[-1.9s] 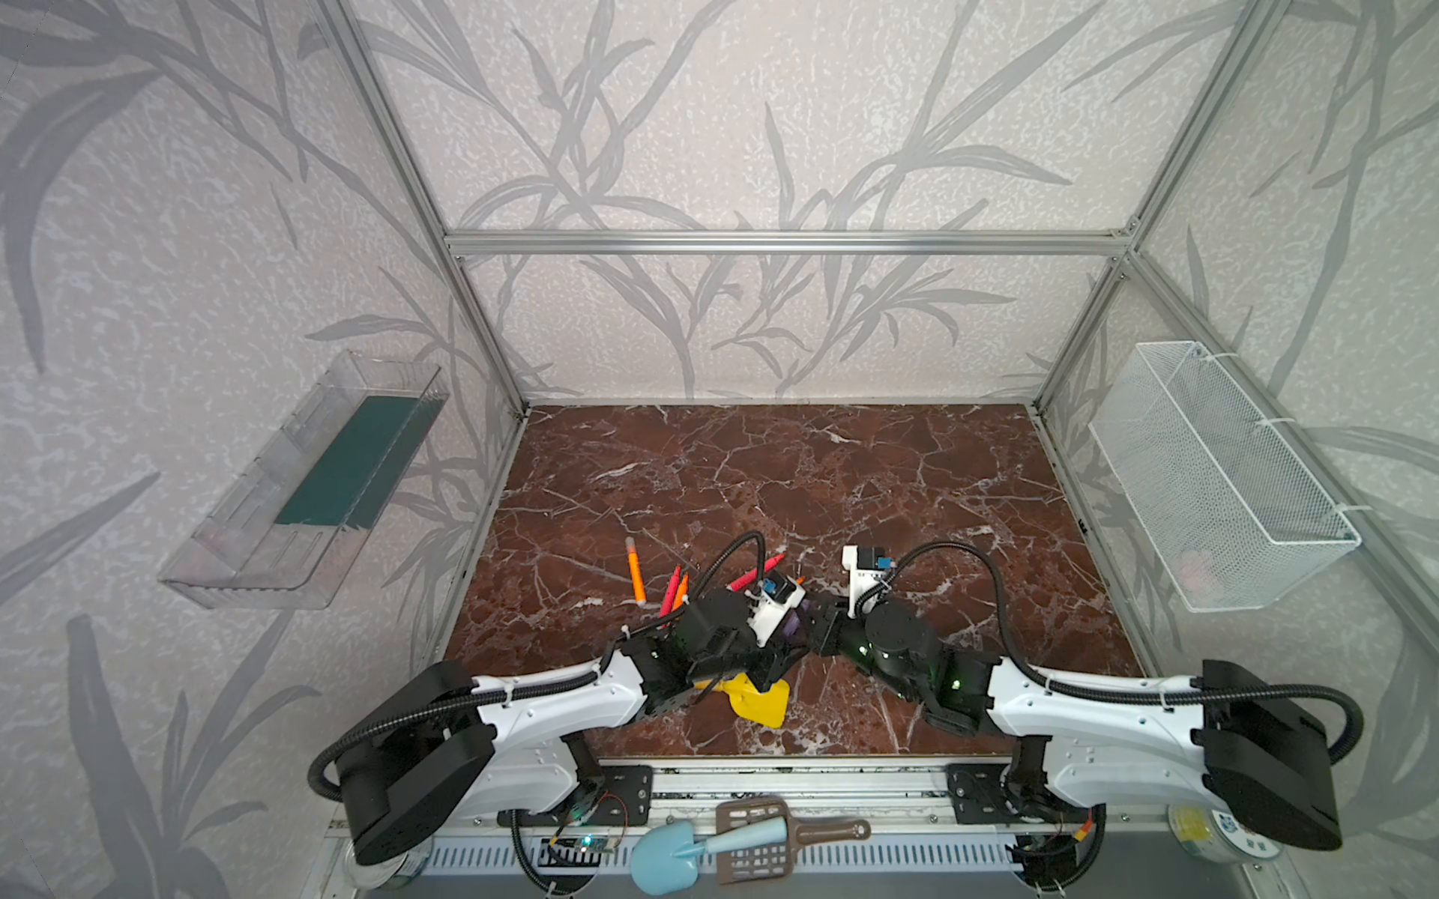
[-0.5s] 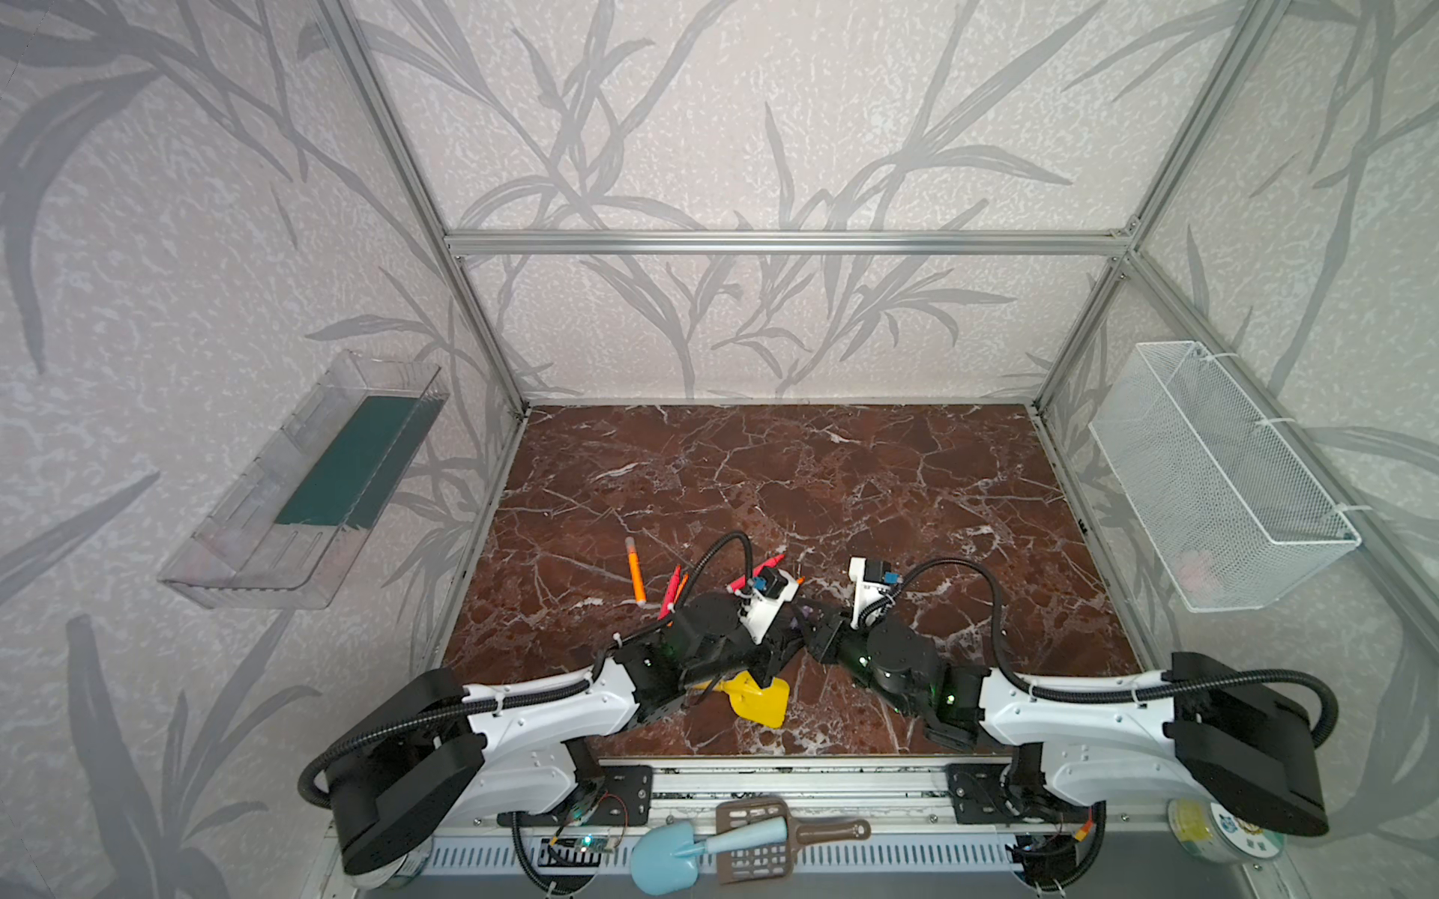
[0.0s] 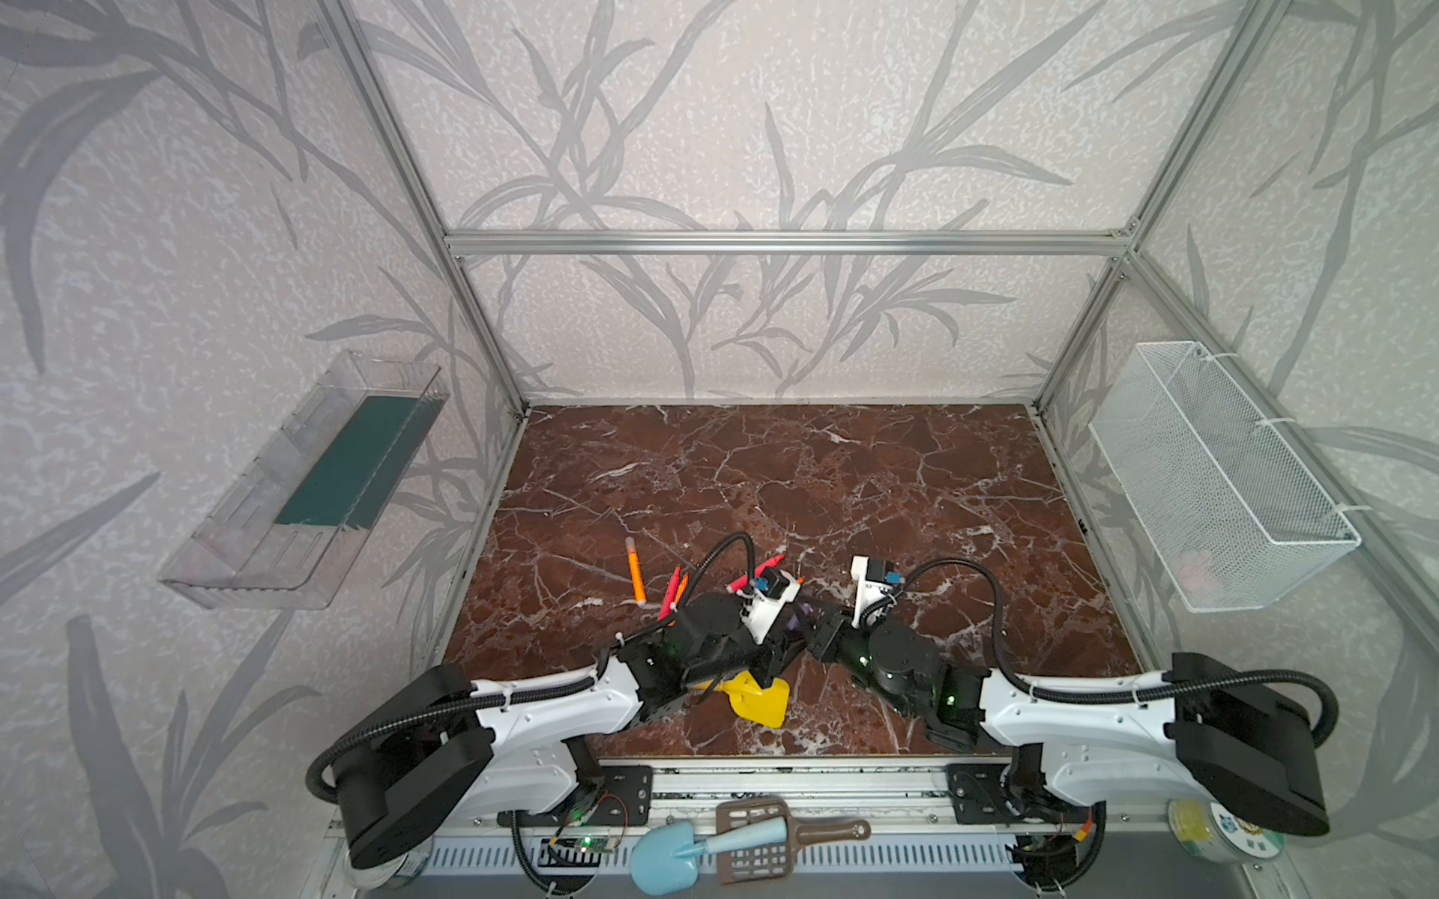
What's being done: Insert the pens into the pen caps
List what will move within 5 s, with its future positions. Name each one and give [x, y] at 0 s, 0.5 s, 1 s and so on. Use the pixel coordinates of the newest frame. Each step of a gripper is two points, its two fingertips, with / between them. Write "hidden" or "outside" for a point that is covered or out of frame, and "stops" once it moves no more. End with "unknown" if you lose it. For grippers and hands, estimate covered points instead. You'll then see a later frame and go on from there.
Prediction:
purple pen: [791, 620] [790, 616] [769, 605] [717, 582] stops
left gripper: [789, 616]/[805, 634] [785, 614]/[802, 628] [761, 607]/[781, 616] [708, 591]/[731, 593] stops
right gripper: [803, 605]/[801, 625] [807, 598]/[802, 623] [829, 597]/[823, 624] [879, 607]/[875, 629] [843, 584]/[839, 605] [832, 584]/[827, 602] [845, 591]/[839, 607] [851, 585]/[846, 601] [849, 577]/[844, 593] [836, 569]/[832, 587] [849, 578]/[842, 597]

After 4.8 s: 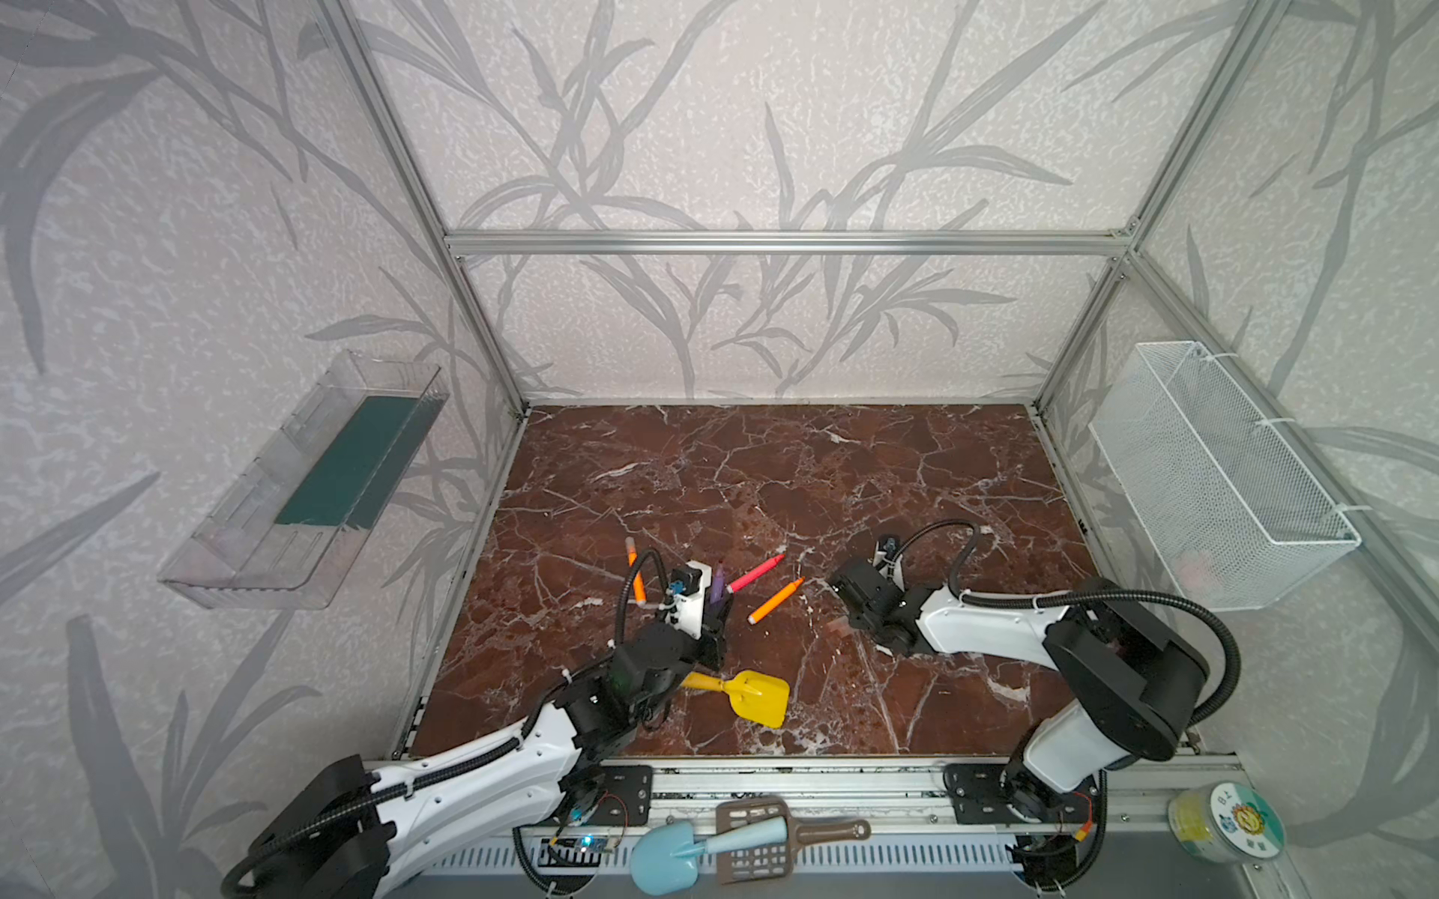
purple pen: [717, 589] [718, 590] [720, 592] [724, 596] [724, 598] [735, 602] [747, 607] [775, 615] [787, 613] stops
translucent pink pen cap: hidden hidden hidden hidden hidden hidden hidden [883, 564] [840, 556] [810, 558] [806, 564]
left gripper: [708, 596]/[731, 600] [710, 597]/[732, 601] [711, 599]/[734, 603] [715, 602]/[737, 607] [715, 605]/[737, 609] [725, 610]/[746, 617] [735, 616]/[755, 625] [766, 619]/[789, 631] [778, 615]/[803, 628] stops
right gripper: [839, 571]/[832, 589] [865, 590]/[858, 609] [887, 600]/[880, 621] [879, 569]/[875, 598] [879, 566]/[875, 589] [886, 564]/[881, 584] [893, 562]/[888, 580] [887, 548]/[885, 570] [842, 540]/[843, 562] [813, 540]/[815, 562] [811, 549]/[812, 570]

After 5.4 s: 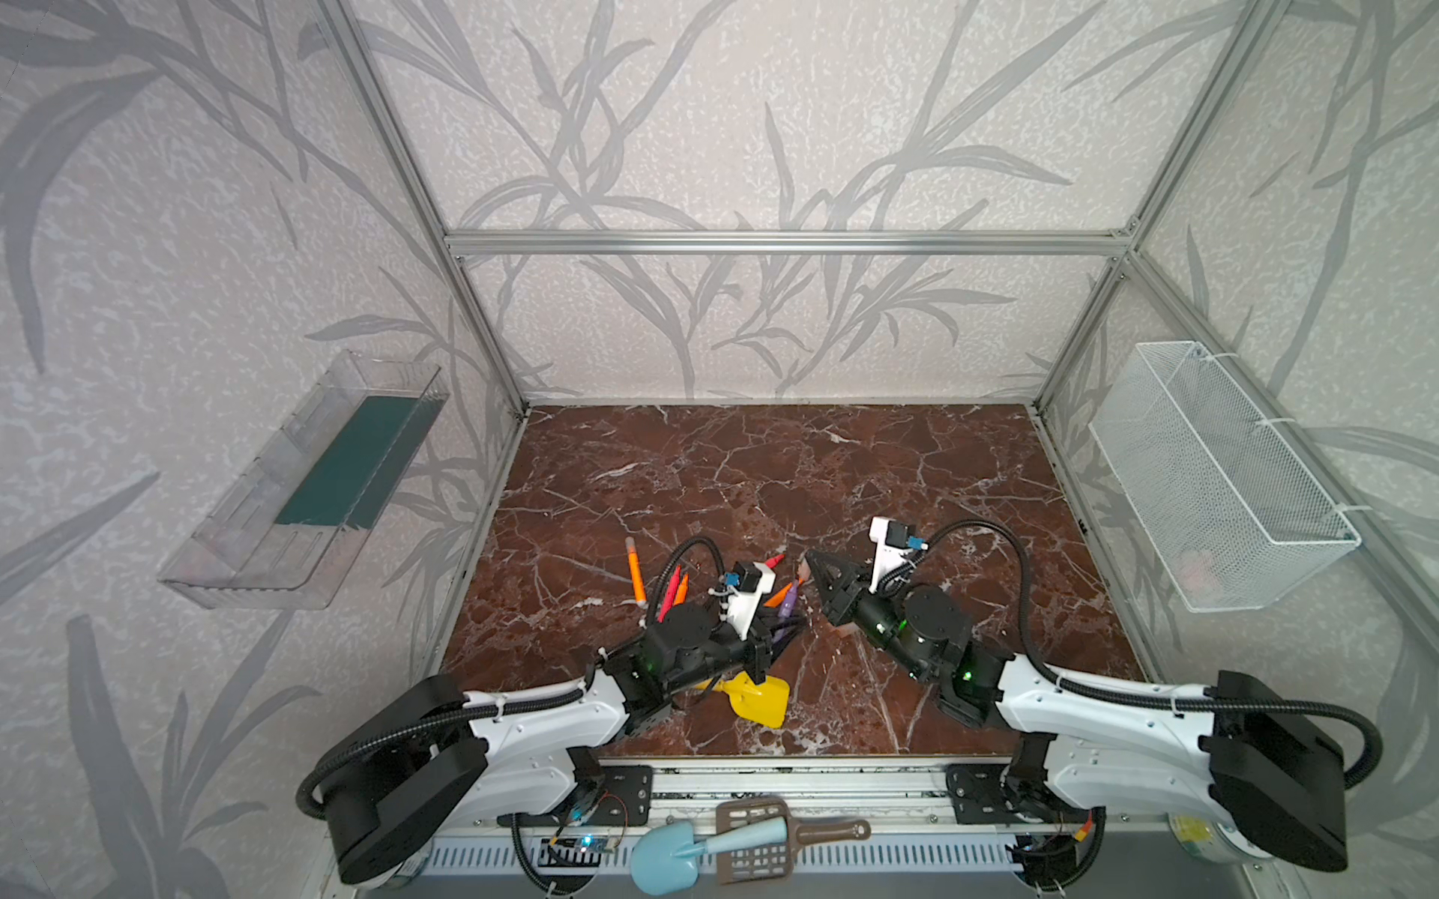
translucent pink pen cap: [803, 569] [805, 562] [801, 564] [794, 575] [790, 579] [787, 582] [785, 582] [785, 582] [776, 584] [770, 584] [767, 576]
left gripper: [778, 611]/[803, 623] [778, 609]/[803, 620] [776, 609]/[801, 620] [773, 611]/[798, 623] [771, 614]/[796, 625] [769, 616]/[793, 627] [767, 616]/[791, 627] [767, 616]/[791, 627] [758, 614]/[780, 627] [752, 614]/[773, 627] [747, 608]/[768, 623]
right gripper: [809, 555]/[809, 575] [812, 546]/[812, 569] [807, 546]/[807, 569] [798, 562]/[801, 582] [804, 574]/[797, 591] [805, 580]/[791, 594] [780, 557]/[778, 578] [776, 562]/[778, 584] [772, 562]/[772, 586] [771, 566]/[770, 589] [775, 579]/[770, 601]

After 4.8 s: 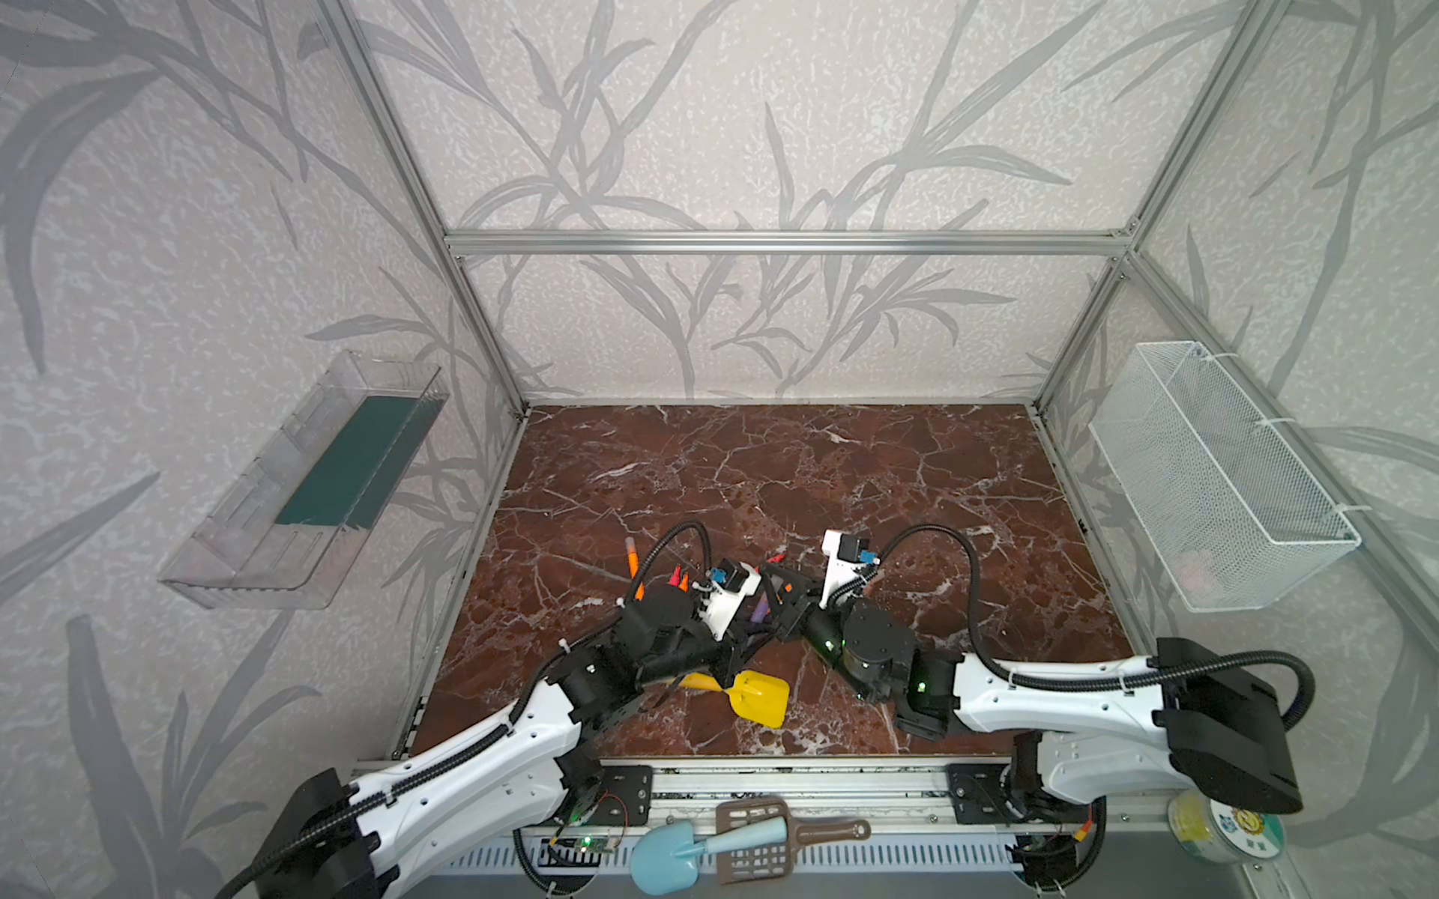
purple pen: [760, 609] [755, 589] [706, 573] hidden hidden hidden hidden hidden hidden hidden hidden
translucent pink pen cap: [769, 584] [764, 564] [711, 551] [704, 555] hidden hidden [708, 569] stops
left gripper: [751, 614]/[771, 627] [742, 600]/[762, 616] [697, 587]/[717, 591] [695, 589]/[715, 593] [698, 589]/[719, 593] [701, 589]/[723, 593] [747, 596]/[767, 608] [770, 594]/[789, 615] [775, 592]/[793, 613] stops
right gripper: [773, 573]/[771, 593] [778, 587]/[769, 611] [875, 573]/[877, 607] [956, 569]/[944, 600] stops

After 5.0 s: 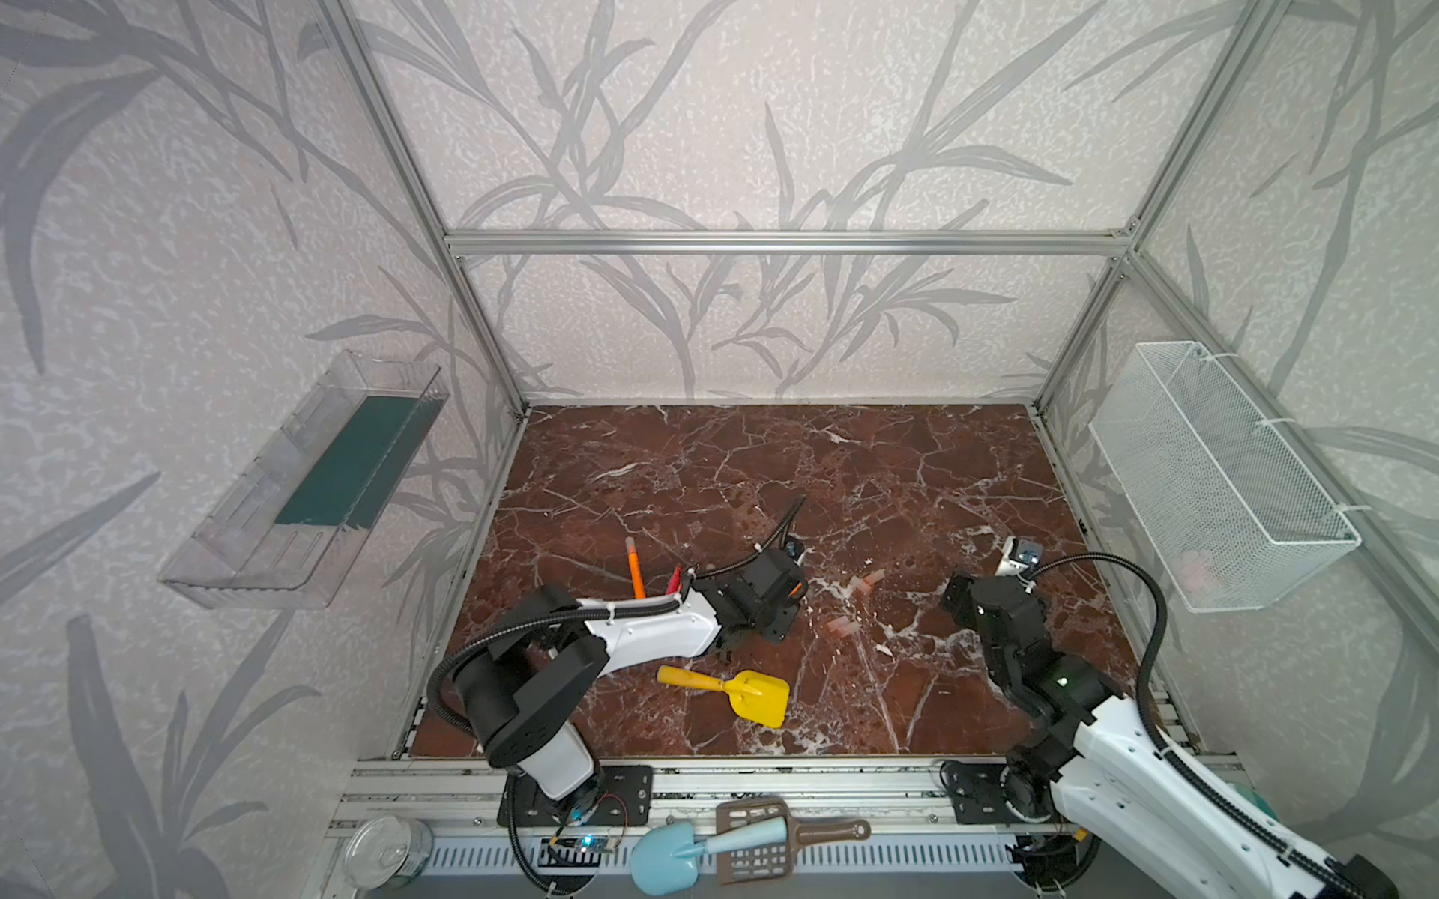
right gripper: [956, 575]/[942, 602] [956, 575]/[944, 602] [956, 574]/[944, 602] [934, 577]/[925, 613] [849, 601]/[852, 637] [808, 606]/[809, 639] [811, 594]/[804, 623] [815, 582]/[805, 613] [809, 585]/[798, 615] [822, 597]/[810, 626] [840, 610]/[829, 639]

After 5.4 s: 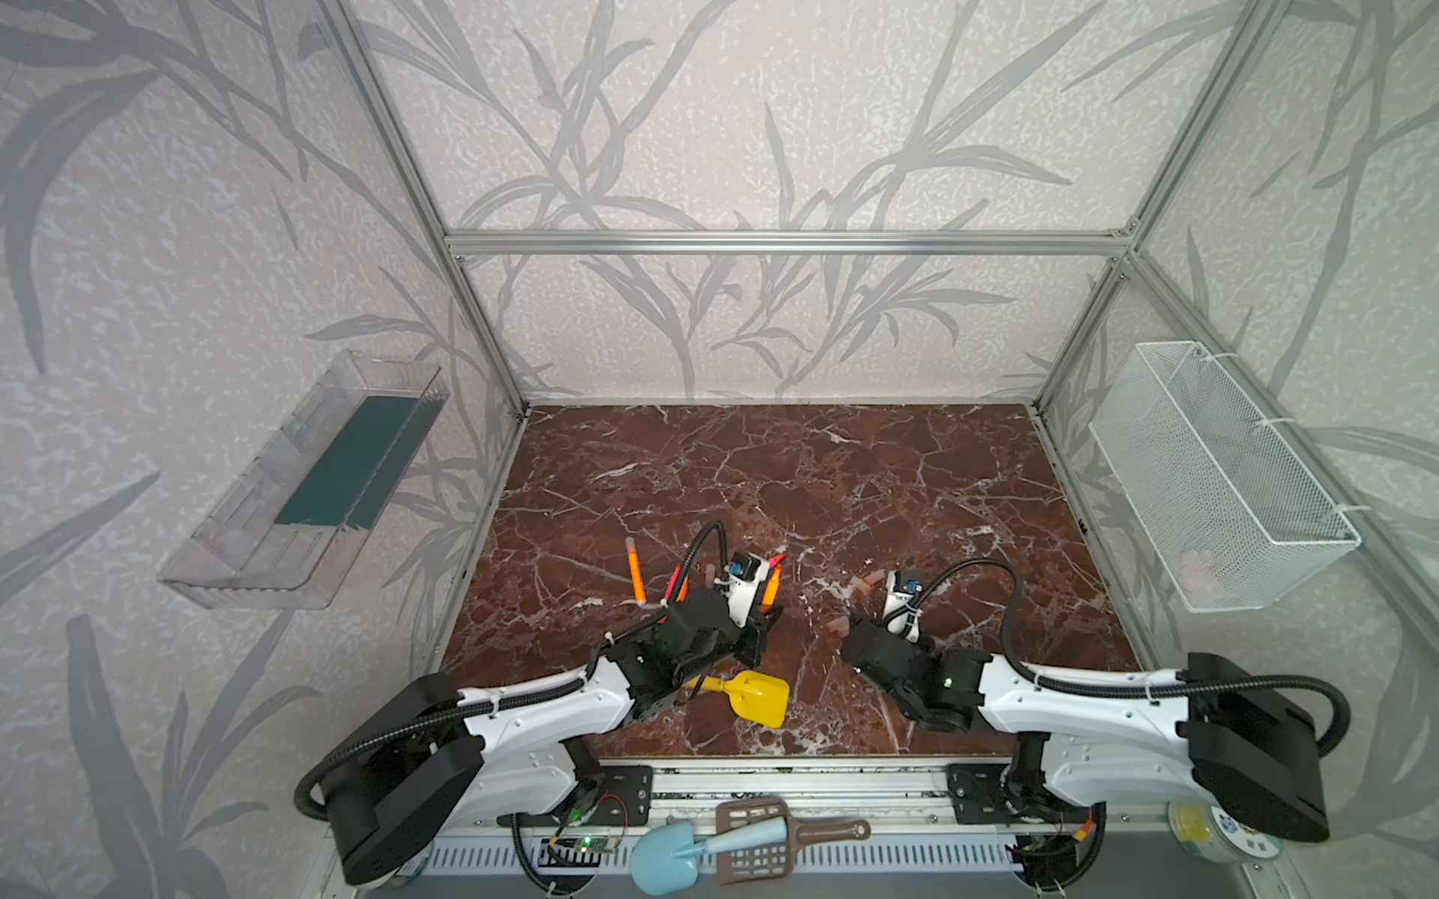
translucent pink pen cap: [843, 627] hidden hidden hidden hidden hidden hidden hidden [857, 587] [824, 572] [795, 566]
right gripper: [854, 620]/[843, 650] [829, 620]/[817, 645] [825, 618]/[814, 643] [825, 618]/[814, 643] [825, 607]/[815, 631] [825, 600]/[816, 621] [829, 603]/[823, 620] [835, 606]/[830, 622] [853, 585]/[849, 604] [830, 556]/[827, 576] [796, 549]/[795, 570]

